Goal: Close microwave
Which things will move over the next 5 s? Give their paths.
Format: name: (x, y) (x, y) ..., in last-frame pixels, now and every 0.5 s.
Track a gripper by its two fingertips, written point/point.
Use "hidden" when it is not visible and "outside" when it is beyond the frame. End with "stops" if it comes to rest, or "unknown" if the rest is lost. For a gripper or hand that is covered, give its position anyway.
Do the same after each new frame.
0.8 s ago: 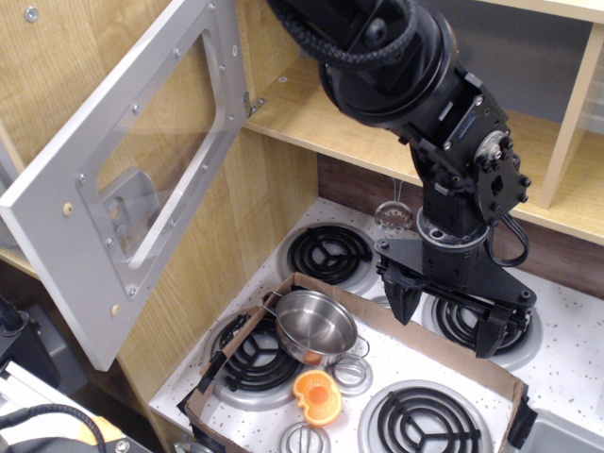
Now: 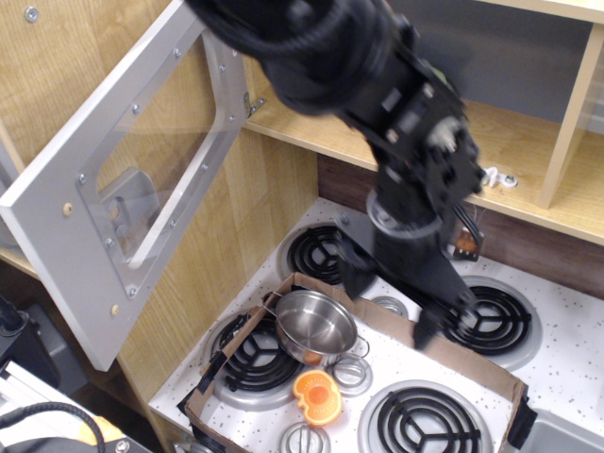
grey microwave door: (140, 170) (140, 170) (140, 170) (140, 170) (140, 170) (147, 171) (181, 176) (292, 145) (377, 115) (408, 89) (409, 88)
black robot gripper: (354, 297)/(422, 347) (251, 204)/(301, 264) (164, 128)/(197, 196) (91, 87)/(102, 148) (30, 64)/(25, 120) (33, 108)/(27, 165) (108, 142)/(114, 200) (256, 129)/(276, 192) (361, 103)/(387, 168) (418, 73)/(438, 136) (432, 70)/(453, 132)

